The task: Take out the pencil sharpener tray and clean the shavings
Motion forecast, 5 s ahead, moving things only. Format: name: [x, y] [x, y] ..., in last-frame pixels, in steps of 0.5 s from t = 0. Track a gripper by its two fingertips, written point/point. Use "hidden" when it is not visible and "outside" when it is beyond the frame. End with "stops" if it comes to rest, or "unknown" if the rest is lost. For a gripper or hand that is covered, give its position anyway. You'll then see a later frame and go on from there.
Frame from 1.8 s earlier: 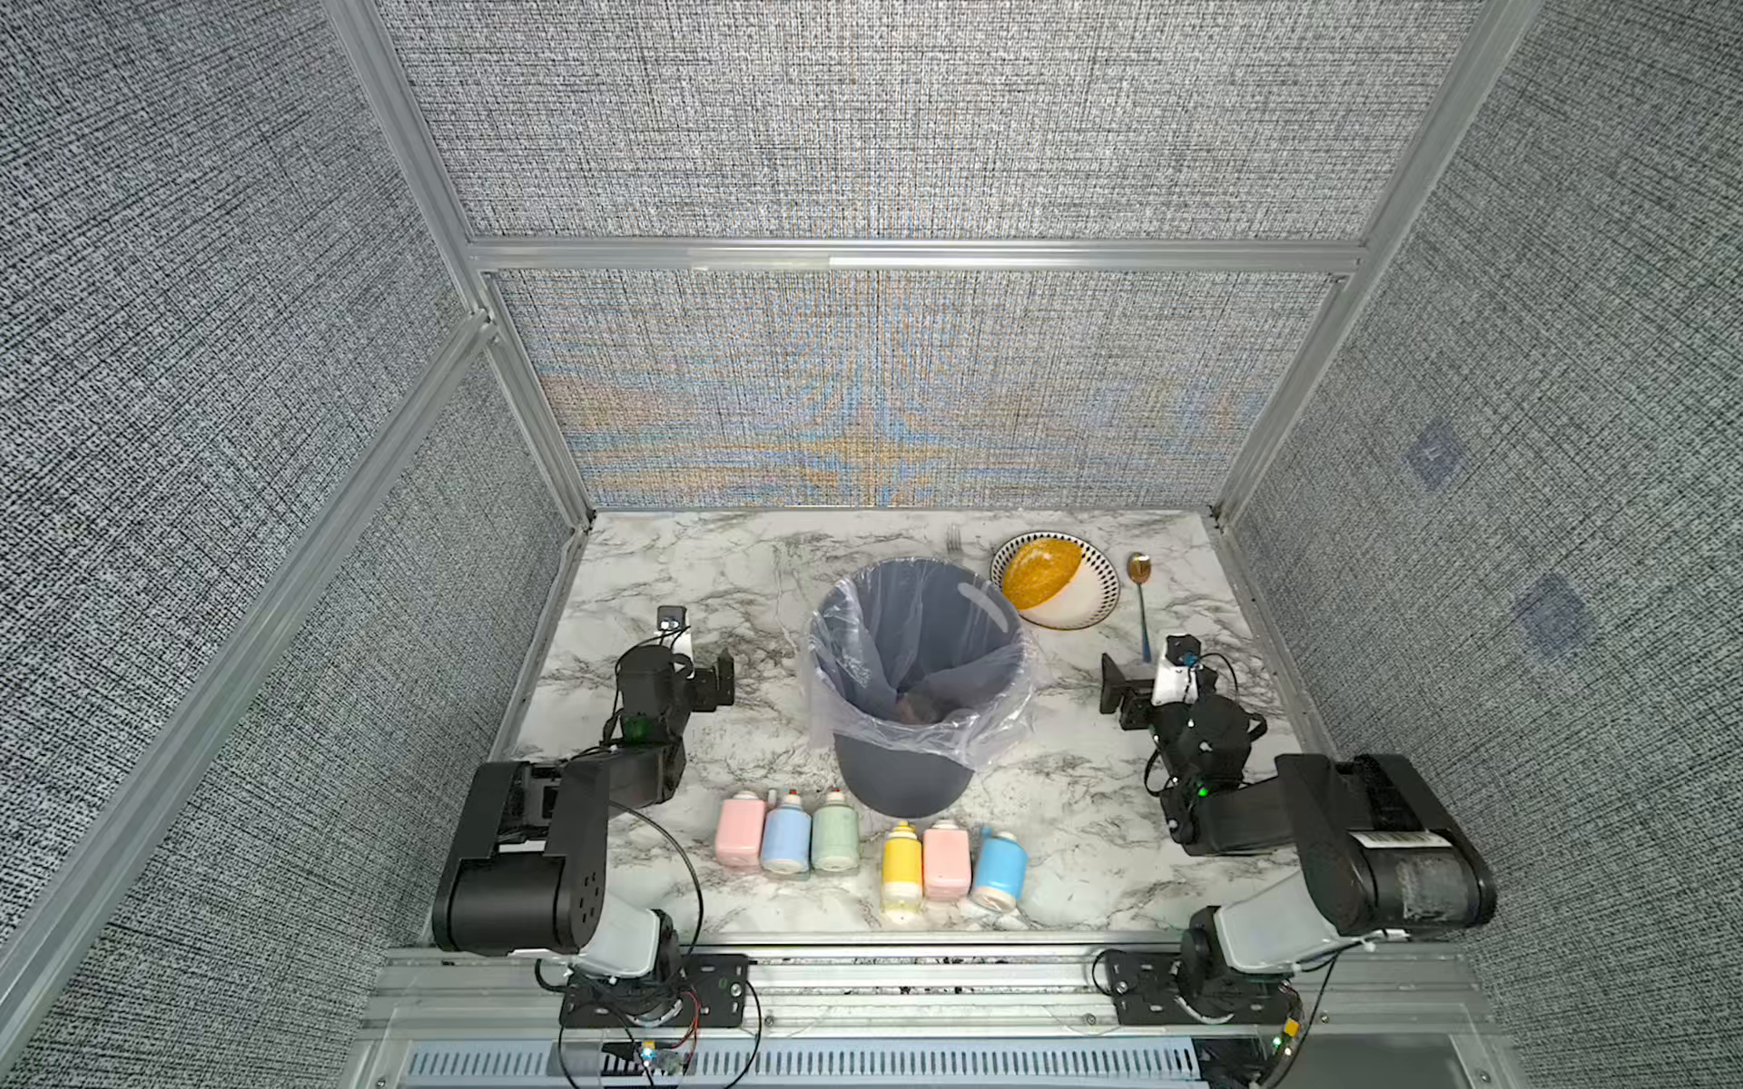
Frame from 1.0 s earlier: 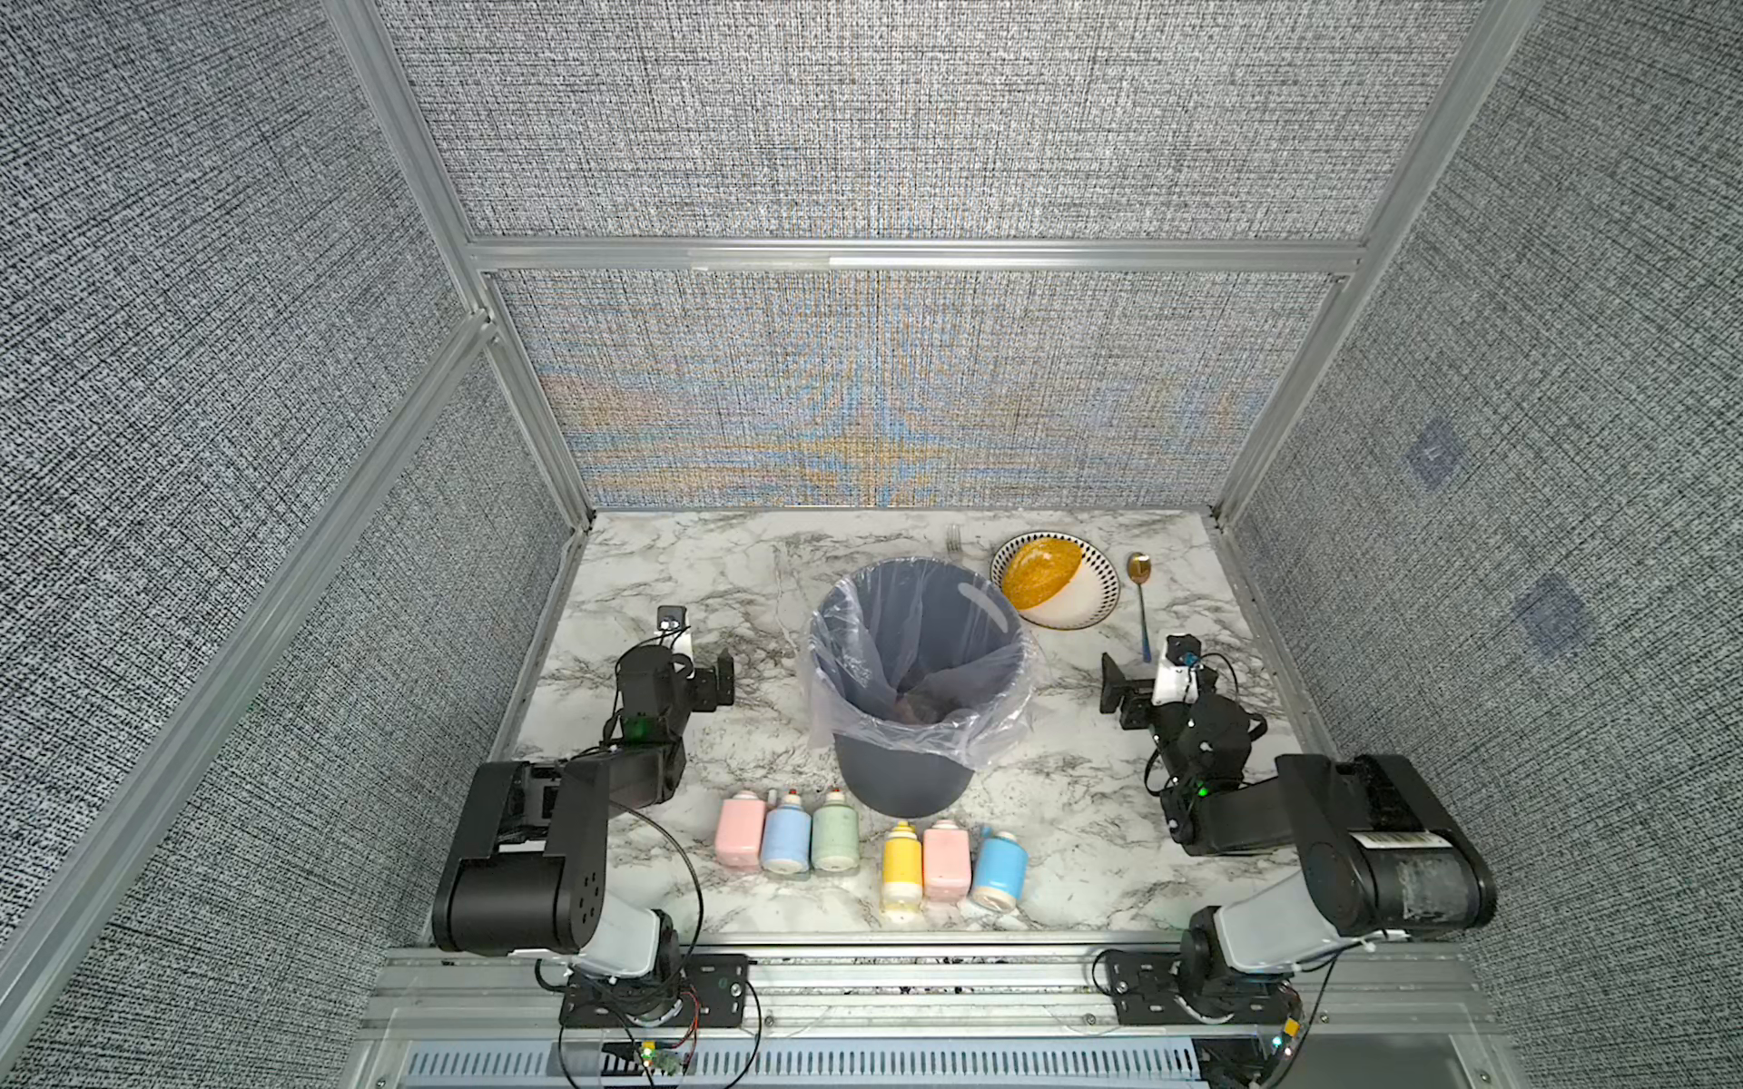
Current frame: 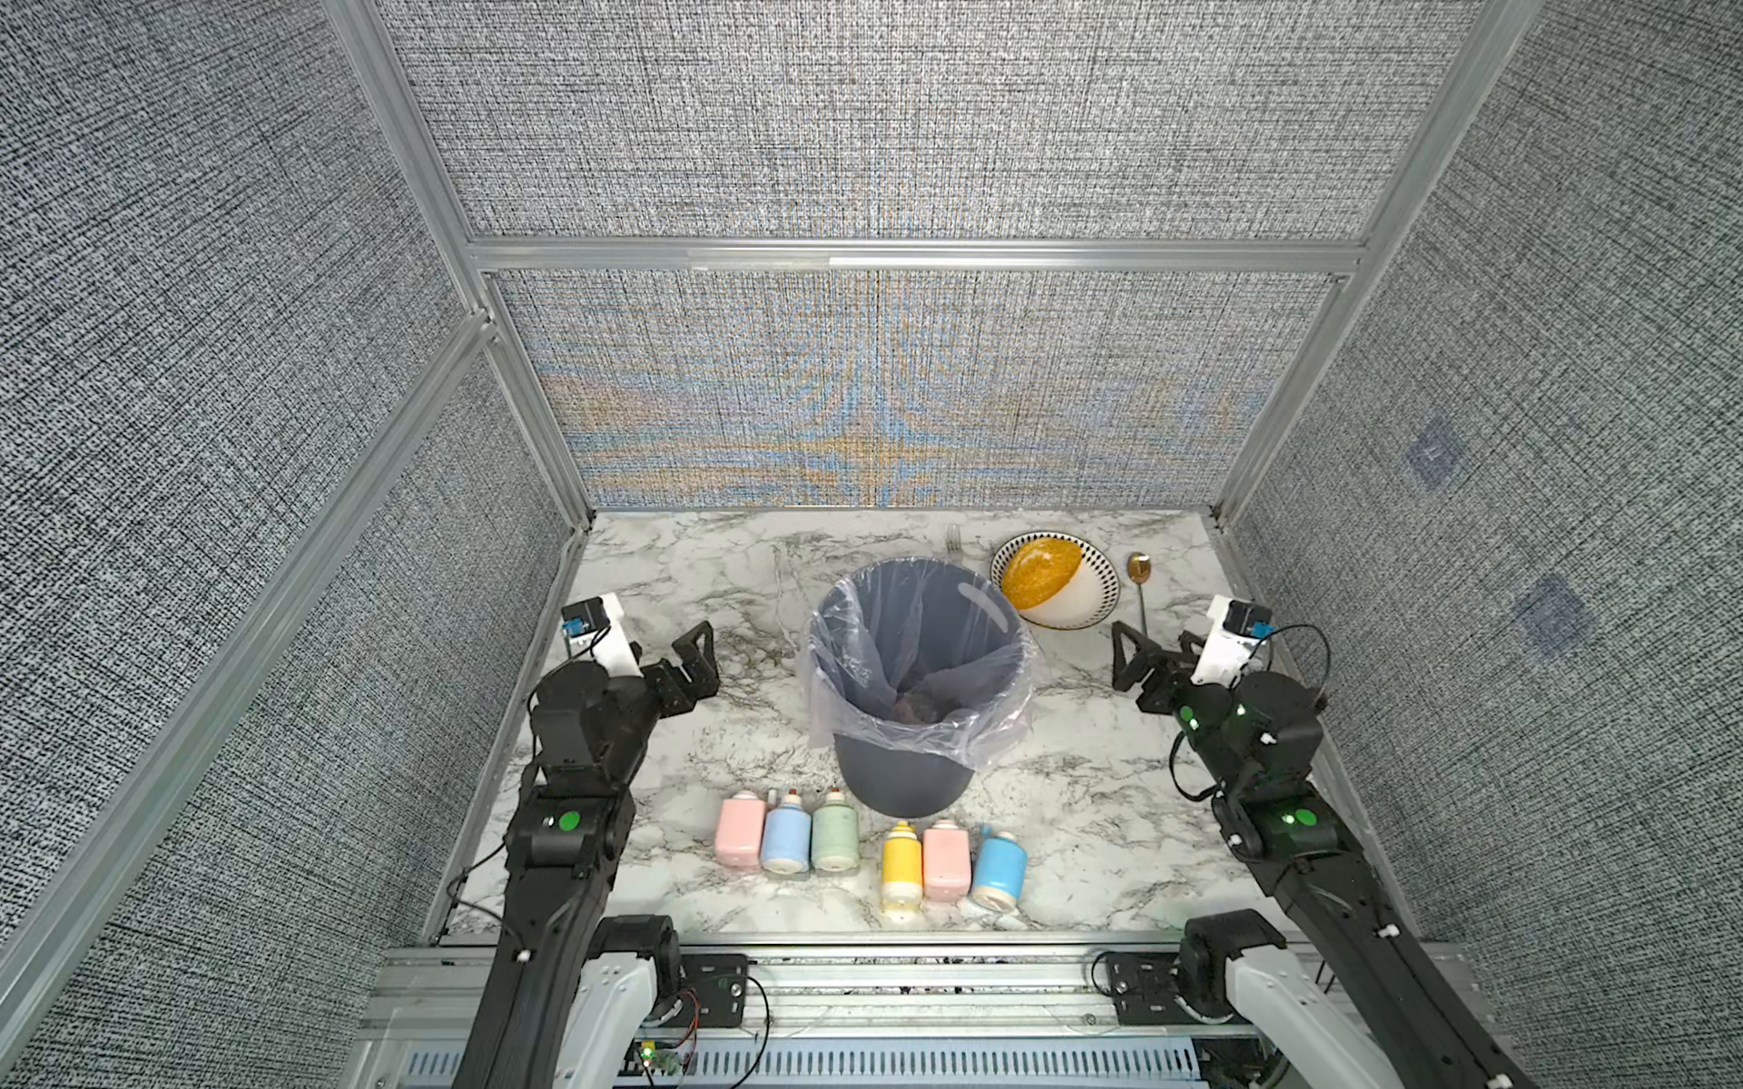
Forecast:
grey trash bin with plastic liner: [918, 683] [918, 683] [934, 646] [948, 614] [949, 607] stops
bright blue pencil sharpener: [999, 868] [999, 868] [999, 868] [999, 868] [999, 868] [999, 868] hidden hidden hidden hidden [945, 760]
left gripper: [708, 621]/[684, 643] [757, 683]/[722, 686] [822, 676]/[797, 672] [871, 673]/[854, 665] [853, 692]/[835, 682] [834, 710]/[815, 699] [831, 720]/[812, 709] [831, 721]/[812, 711] [849, 725]/[827, 713] [873, 728]/[847, 716] [896, 732]/[866, 719]
right gripper: [1114, 621]/[1136, 645] [1024, 724]/[1068, 724] [998, 711]/[1039, 712] [977, 711]/[1015, 714] [975, 765]/[1012, 772] [973, 819]/[1008, 830] [966, 854]/[1016, 856] [955, 860]/[1010, 860] [948, 834]/[995, 823] [941, 801]/[980, 776] [934, 768]/[964, 730]

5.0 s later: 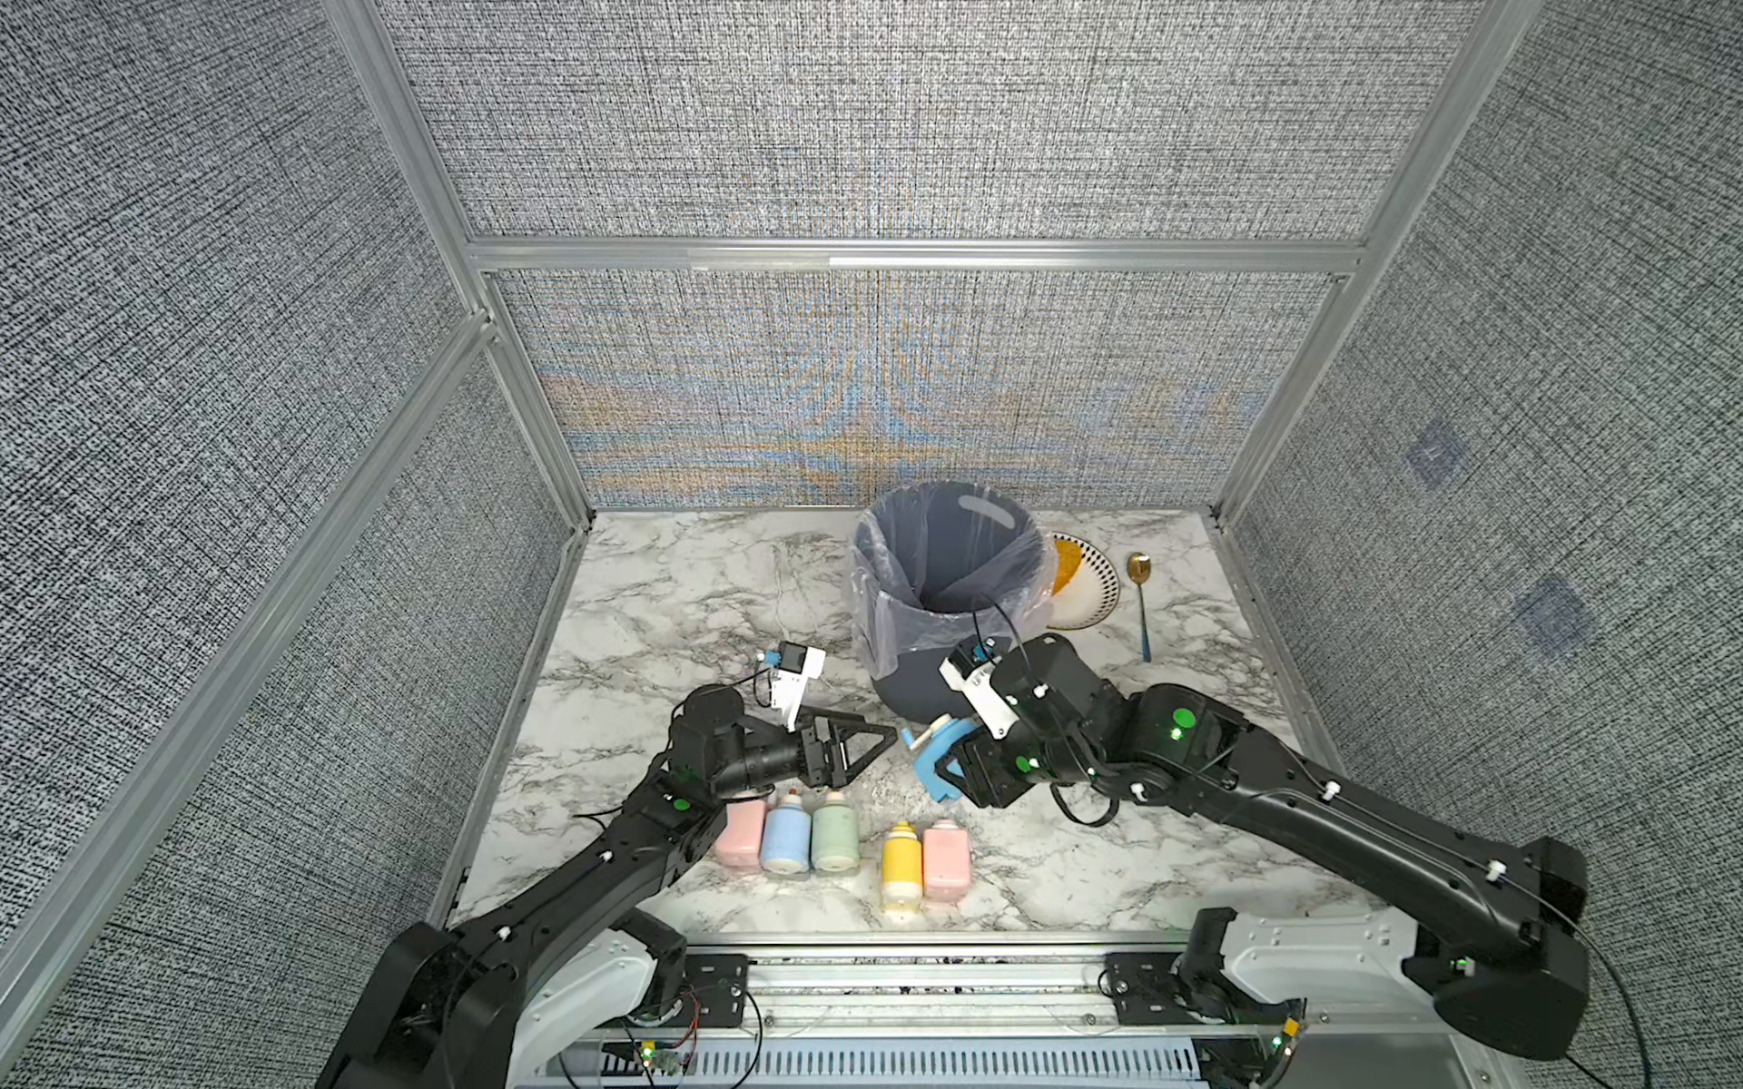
bright blue pencil sharpener: [945, 760] [942, 779] [931, 743] [926, 757] [924, 769] [922, 764] [914, 721] [909, 681] stops
left gripper: [896, 732]/[866, 719] [923, 754]/[901, 721] [918, 790]/[899, 732] [916, 798]/[904, 737] [914, 803]/[907, 744] [913, 792]/[904, 741] [912, 750]/[893, 708] [906, 708]/[881, 673] stops
right gripper: [934, 768]/[964, 730] [931, 790]/[964, 743] [926, 754]/[950, 711] [919, 769]/[944, 724] [915, 783]/[941, 737] [921, 775]/[944, 729] [942, 758]/[959, 711] [946, 762]/[955, 712] [925, 738]/[935, 701] [914, 721]/[926, 696] [913, 719]/[921, 699]

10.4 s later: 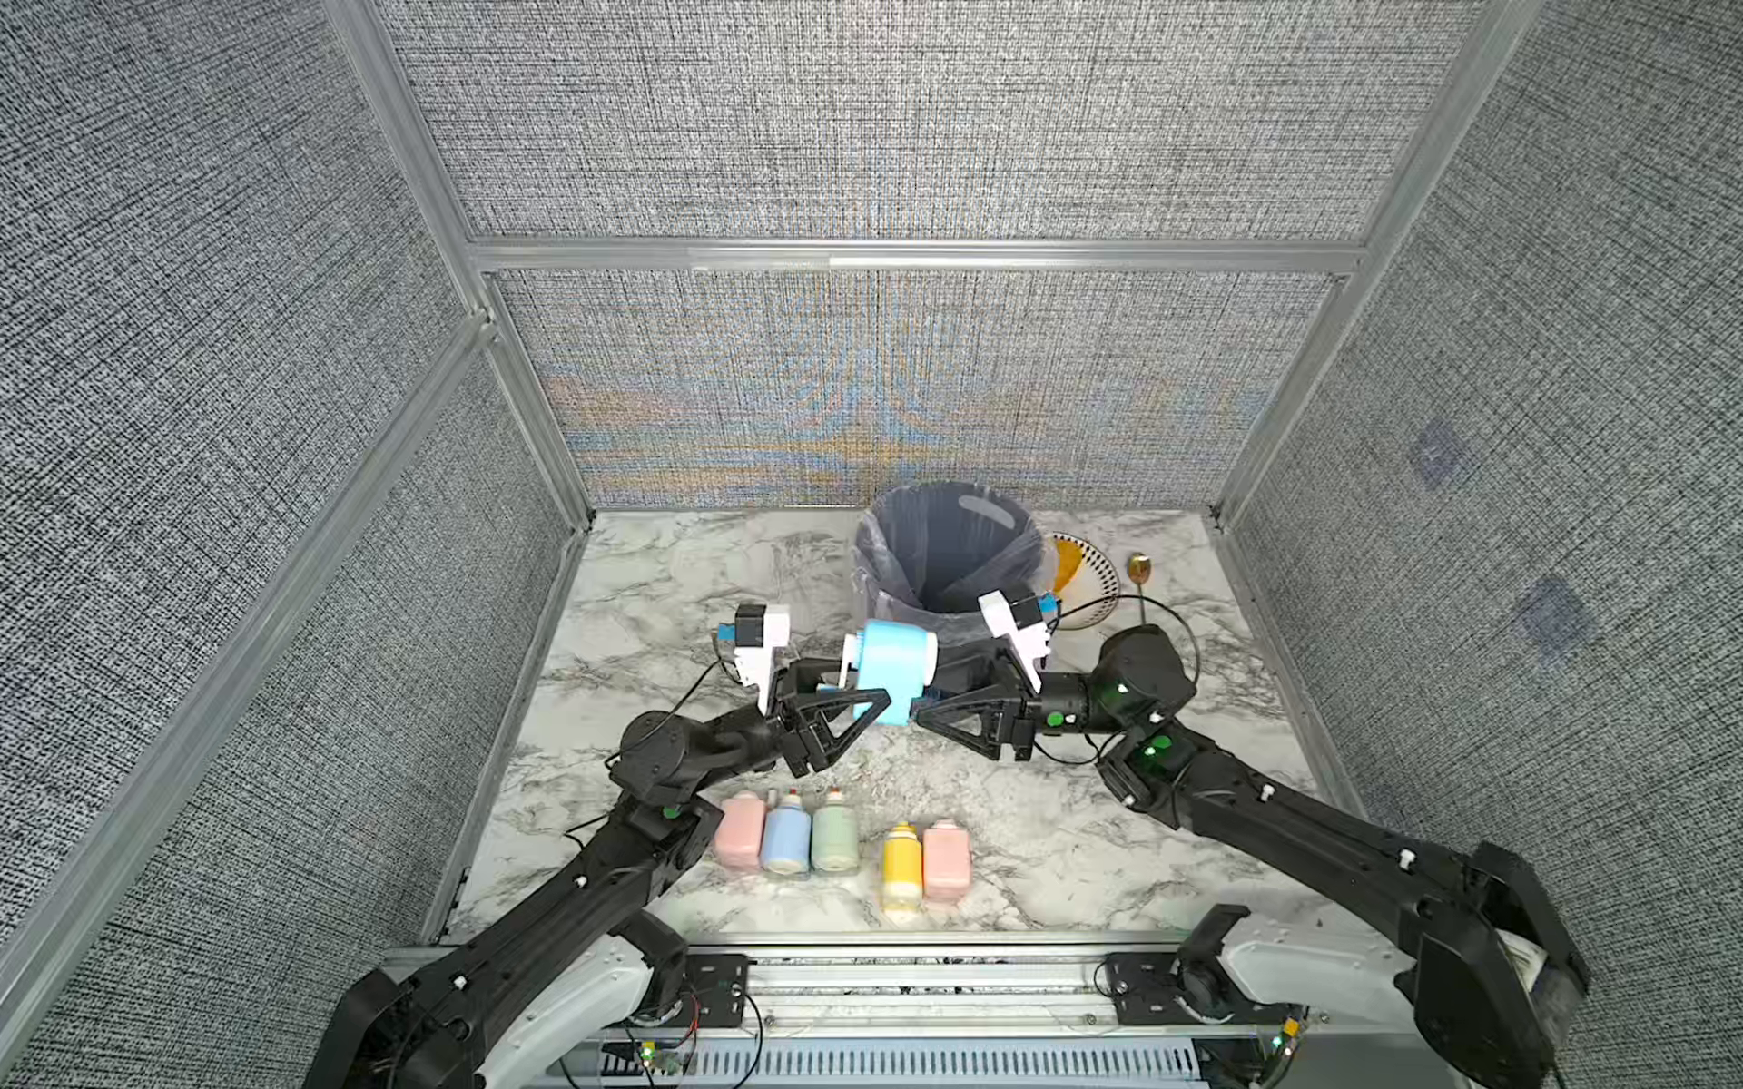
bright blue pencil sharpener: [890, 670] [883, 670] [867, 666] [837, 665] [812, 674] stops
translucent blue shavings tray: [901, 702] [920, 702] [942, 697] [955, 683] [951, 636] [948, 561] [945, 530] [939, 541] [938, 538] [953, 549] [958, 560]
left gripper: [888, 697]/[863, 664] [883, 697]/[854, 664] [871, 692]/[839, 662] [849, 688]/[812, 664] [830, 697]/[789, 677] stops
right gripper: [912, 713]/[920, 700] [934, 719]/[942, 697] [953, 719]/[964, 687] [962, 703]/[975, 666] [954, 650]/[970, 621] [949, 575]/[965, 553] [949, 539]/[958, 523] [945, 537]/[949, 552] [949, 524]/[944, 562] [971, 534]/[956, 574] [975, 543]/[961, 584]

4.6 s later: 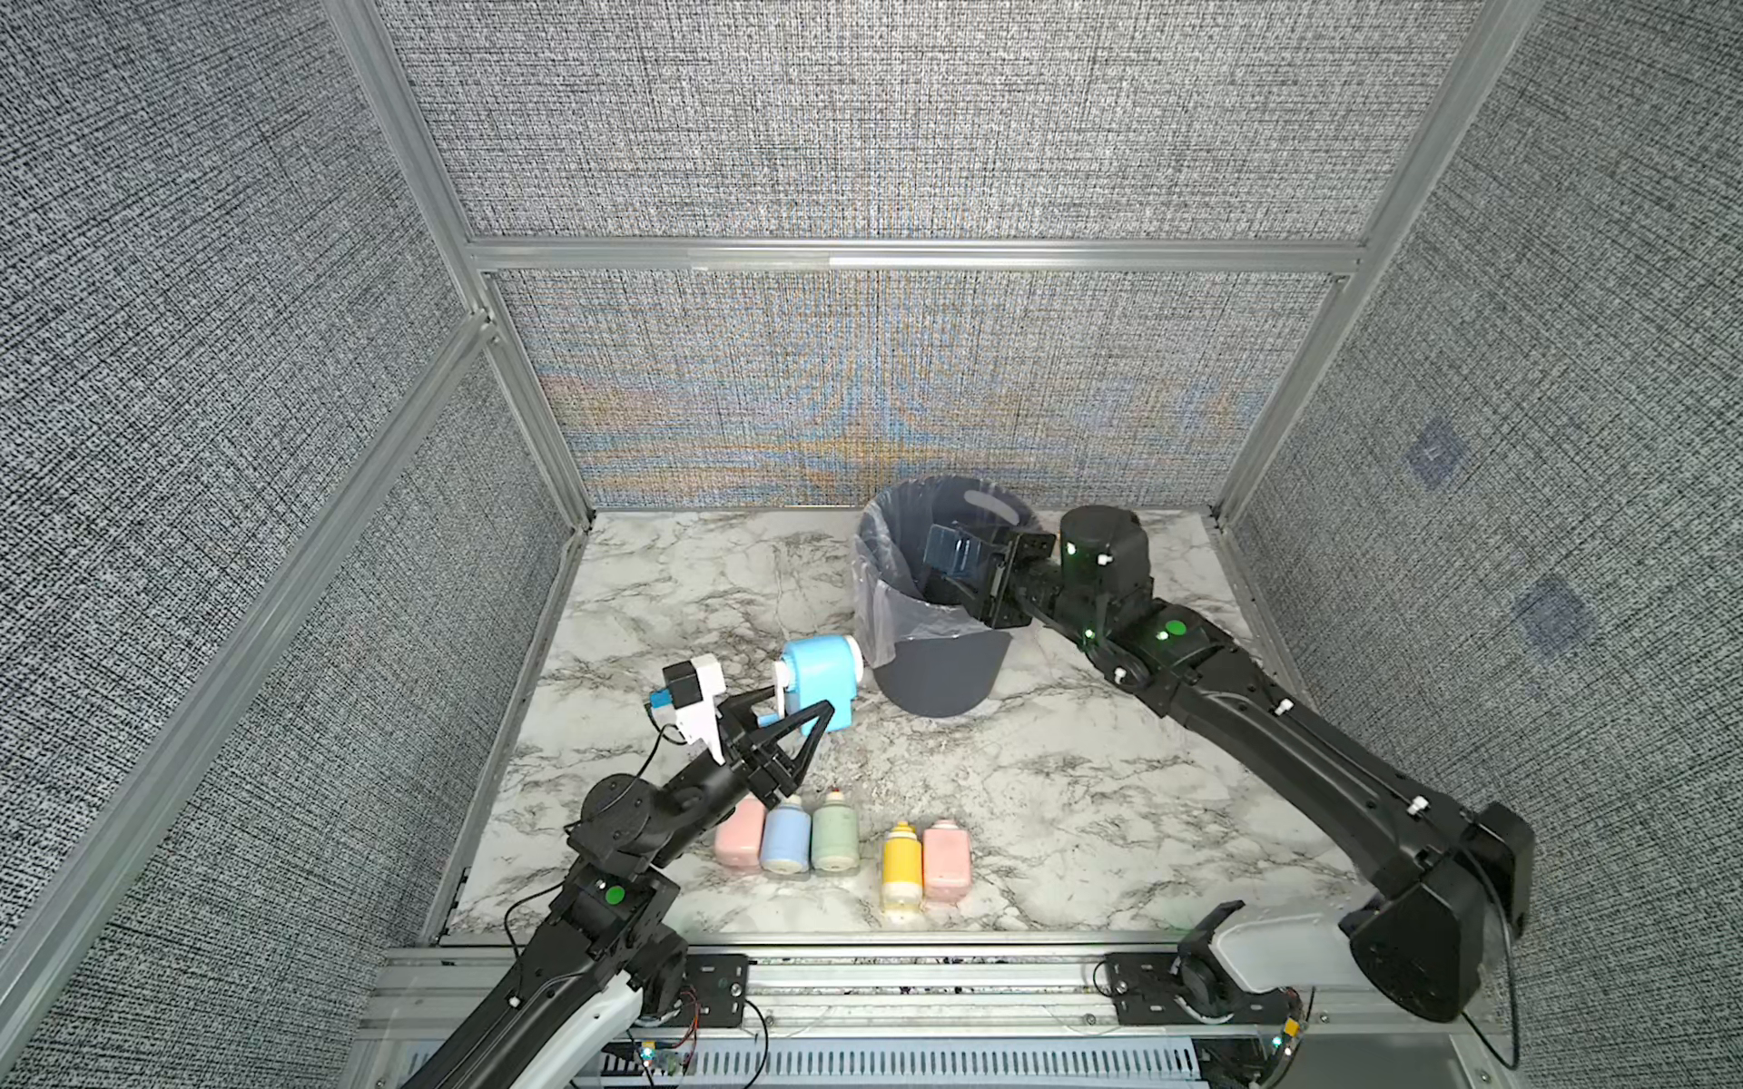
bright blue pencil sharpener: [817, 681] [820, 681] [831, 684] [843, 687] [866, 697] [907, 719] [921, 723] [934, 727] stops
translucent blue shavings tray: [956, 555] [959, 561] [1001, 597] [1042, 634] [1064, 676] [1057, 727] [1052, 742] [1047, 758] [1044, 771] stops
left gripper: [833, 705]/[793, 683] [836, 705]/[795, 683] [846, 708]/[806, 684] [855, 711]/[816, 685] [875, 721]/[839, 693] [910, 741]/[880, 711] [924, 743]/[895, 713] [939, 746]/[911, 714] [953, 748]/[926, 715] [958, 747]/[931, 714] [950, 758]/[925, 724]
right gripper: [975, 539]/[959, 580] [975, 544]/[961, 585] [1004, 592]/[1011, 616] [1034, 639]/[1060, 646] [1047, 685]/[1085, 683] [1038, 730]/[1076, 730] [1033, 743]/[1071, 743] [1028, 757]/[1066, 757] [1023, 768]/[1063, 768] [1004, 762]/[1046, 757] [968, 750]/[1003, 724]

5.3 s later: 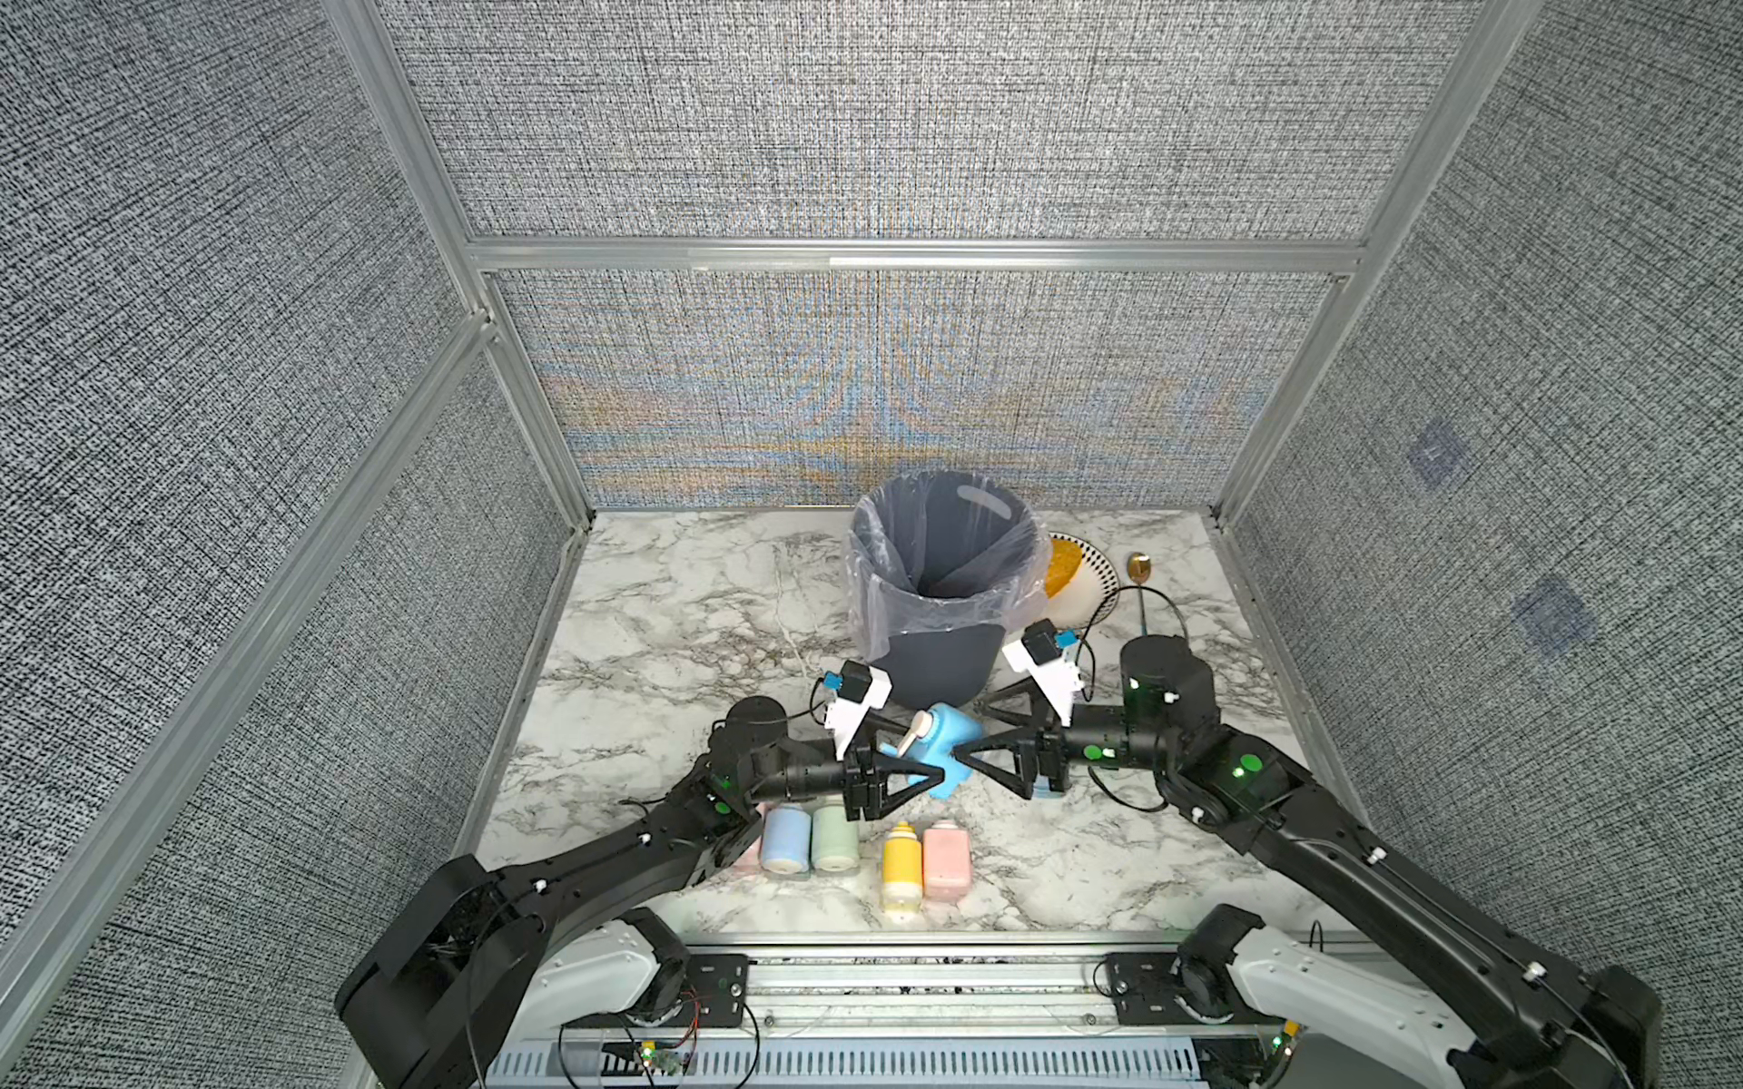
left gripper: [945, 773]/[923, 735] [941, 791]/[926, 748] [941, 793]/[928, 751] [926, 781]/[898, 740] [903, 764]/[855, 724] [895, 760]/[843, 725] [891, 758]/[836, 727] [893, 754]/[837, 727] [886, 748]/[831, 733] [874, 741]/[820, 741] [861, 741]/[809, 743]
right gripper: [953, 751]/[980, 702] [939, 762]/[953, 715] [939, 768]/[952, 723] [942, 753]/[964, 715] [943, 733]/[977, 704] [937, 737]/[976, 713] [936, 745]/[980, 724] [934, 743]/[981, 723] [940, 766]/[991, 746] [947, 813]/[998, 794] [942, 896]/[994, 868]

